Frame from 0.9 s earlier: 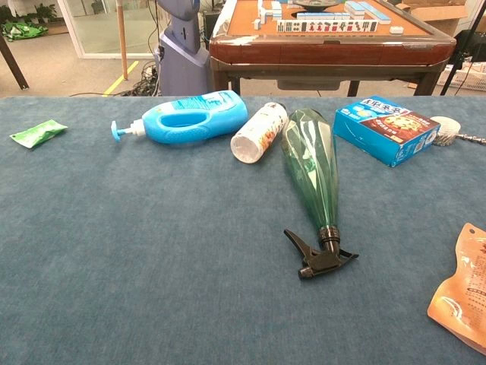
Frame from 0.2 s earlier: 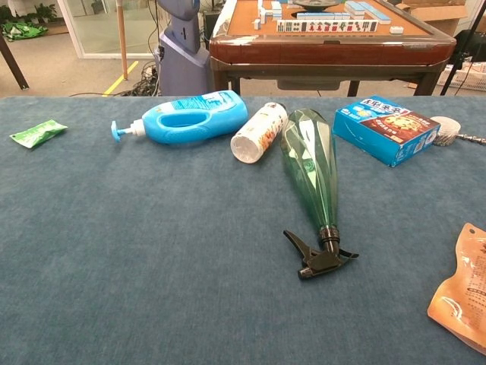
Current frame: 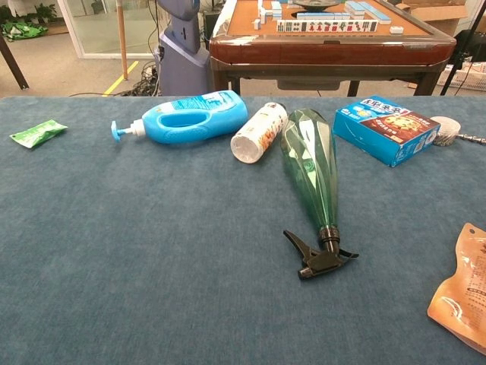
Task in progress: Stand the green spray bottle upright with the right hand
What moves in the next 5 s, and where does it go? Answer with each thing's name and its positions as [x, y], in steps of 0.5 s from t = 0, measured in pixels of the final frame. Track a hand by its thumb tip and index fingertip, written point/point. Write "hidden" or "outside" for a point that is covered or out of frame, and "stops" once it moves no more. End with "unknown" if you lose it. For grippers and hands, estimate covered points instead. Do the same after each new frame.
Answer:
green spray bottle: [314, 179] [314, 179] [314, 179] [314, 179] [327, 178] [330, 178] [333, 177] [332, 177] [328, 171] [315, 145] [317, 118]
right robot hand: outside [420, 170]/[336, 95] [357, 182]/[288, 151] [313, 152]/[265, 142] [319, 135]/[278, 132] [353, 154]/[298, 127] [366, 203]/[293, 174] [358, 216]/[292, 197] [342, 213]/[290, 198] [330, 175]/[283, 144] [330, 129]/[297, 97]

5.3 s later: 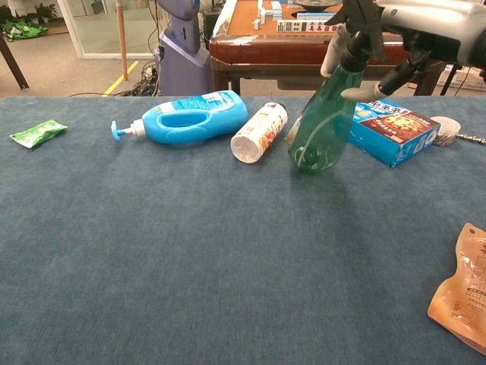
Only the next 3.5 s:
green spray bottle: [332, 102] [348, 116] [351, 125] [352, 129] [336, 128] [341, 128] [339, 128] [334, 128]
right robot hand: [342, 94]/[324, 74] [368, 88]/[347, 81] [372, 86]/[350, 85] [371, 97]/[343, 88] [377, 113]/[348, 80] [382, 122]/[357, 81] outside outside

